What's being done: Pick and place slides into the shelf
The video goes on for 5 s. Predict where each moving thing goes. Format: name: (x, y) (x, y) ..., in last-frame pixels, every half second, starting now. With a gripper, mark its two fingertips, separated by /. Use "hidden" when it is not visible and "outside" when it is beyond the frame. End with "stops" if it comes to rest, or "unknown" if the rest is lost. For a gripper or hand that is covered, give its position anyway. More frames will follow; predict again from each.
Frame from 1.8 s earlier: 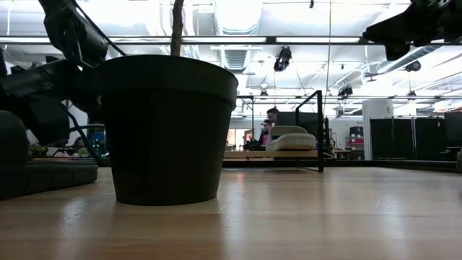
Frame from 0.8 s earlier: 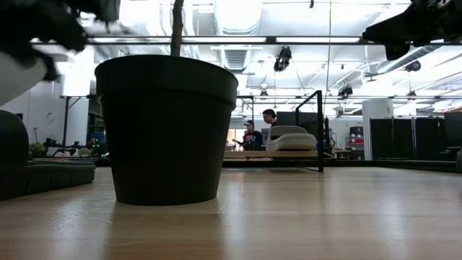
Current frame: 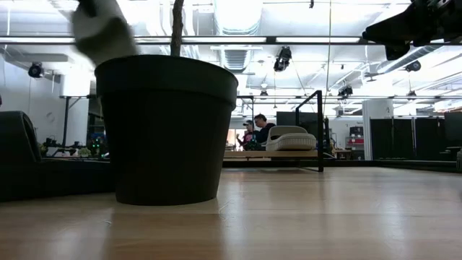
white slide sandal: (105, 30) (184, 14) (238, 2) hidden hidden hidden hidden hidden hidden hidden hidden
robot's left gripper: (98, 13)/(98, 13) outside outside outside outside outside outside outside outside outside outside
robot's right gripper: (365, 33)/(363, 36) (360, 24)/(358, 27) outside outside outside outside outside outside outside outside outside

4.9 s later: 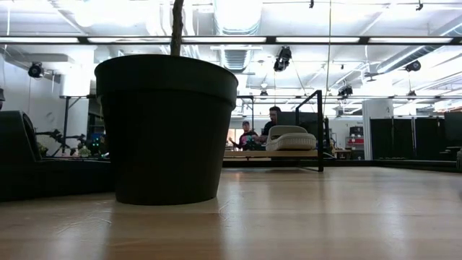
white slide sandal: hidden hidden hidden hidden (212, 1) (213, 1) (218, 1) (223, 2) (218, 1) hidden hidden

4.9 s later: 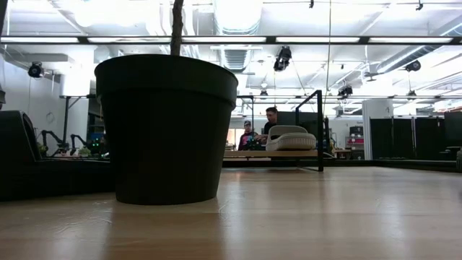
white slide sandal: hidden (287, 3) (295, 14) (305, 29) (315, 45) (295, 61) (278, 78) (267, 108) (261, 113) (255, 116) (251, 116)
robot's left gripper: outside outside outside outside outside outside outside outside outside outside (164, 9)/outside
robot's right gripper: outside outside outside (309, 14)/(310, 12) (318, 33)/(320, 31) (298, 50)/(299, 49) (282, 69)/(284, 68) (271, 99)/(272, 97) (265, 104)/(266, 102) (260, 109)/(261, 107) (258, 110)/(259, 108)

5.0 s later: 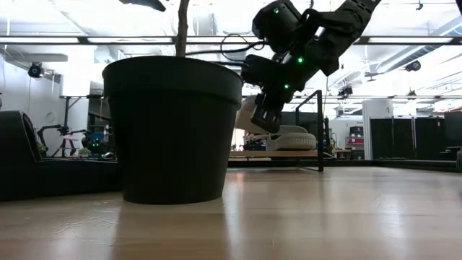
white slide sandal: (251, 116) (245, 113) (250, 121) (253, 125) (253, 136) (257, 137) stops
white slide sandal: (291, 139) (293, 138) (293, 138) (295, 138) (297, 138) (301, 138) stops
robot's right gripper: (258, 110)/(259, 108) (253, 105)/(254, 103) (255, 107)/(256, 105) (254, 118)/(256, 115) (251, 137)/(252, 134) (256, 135)/(257, 133) (262, 146)/(264, 133) (268, 132)/(271, 119) (281, 112)/(279, 102) (266, 109)/(265, 100) (263, 115)/(262, 106)

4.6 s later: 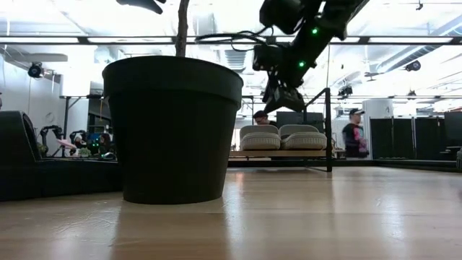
white slide sandal: (260, 138) (260, 138) (260, 138) (261, 138) (264, 138) (266, 137) (268, 135) (270, 133) (275, 136) (276, 136) (278, 131)
white slide sandal: (302, 138) (302, 138) (302, 138) (303, 138) (305, 138) (308, 138) (309, 138) (311, 138) (315, 138) stops
wooden shelf with black metal frame: (247, 140) (247, 140) (247, 140) (247, 140) (250, 140) (252, 140) (254, 140) (255, 140) (261, 140) stops
robot's left gripper: (161, 12)/(164, 2) (161, 12)/(164, 2) (161, 13)/(164, 3) (160, 16)/(162, 6) (160, 16)/(162, 6) (160, 16)/(162, 6) (160, 16)/(162, 7) (159, 23)/(162, 14) (160, 18)/(163, 9) stops
robot's right gripper: (265, 111)/(264, 101) (262, 116)/(261, 107) (261, 128)/(260, 119) (265, 129)/(265, 125) (271, 128)/(270, 128) (272, 124)/(272, 124) (271, 115)/(271, 114) (275, 121)/(275, 121) (277, 123)/(277, 123) (279, 124)/(278, 123) (278, 116)/(277, 108)

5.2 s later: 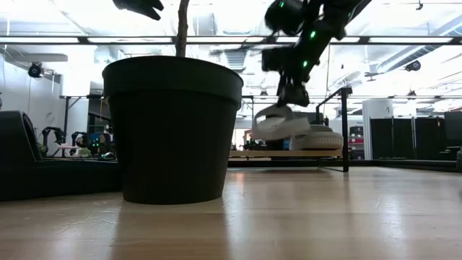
white slide sandal: (280, 123) (287, 131) (287, 131) (287, 131) (286, 131) (276, 121) (277, 133) (279, 135) stops
robot's right gripper: (279, 104)/(279, 96) (279, 110)/(279, 104) (282, 105)/(281, 99) (282, 113)/(279, 107) (276, 122)/(274, 117) (275, 111)/(275, 110) (280, 121)/(280, 121) (282, 125)/(282, 125) (281, 127)/(283, 119) (281, 123)/(283, 113) (278, 95)/(281, 91)

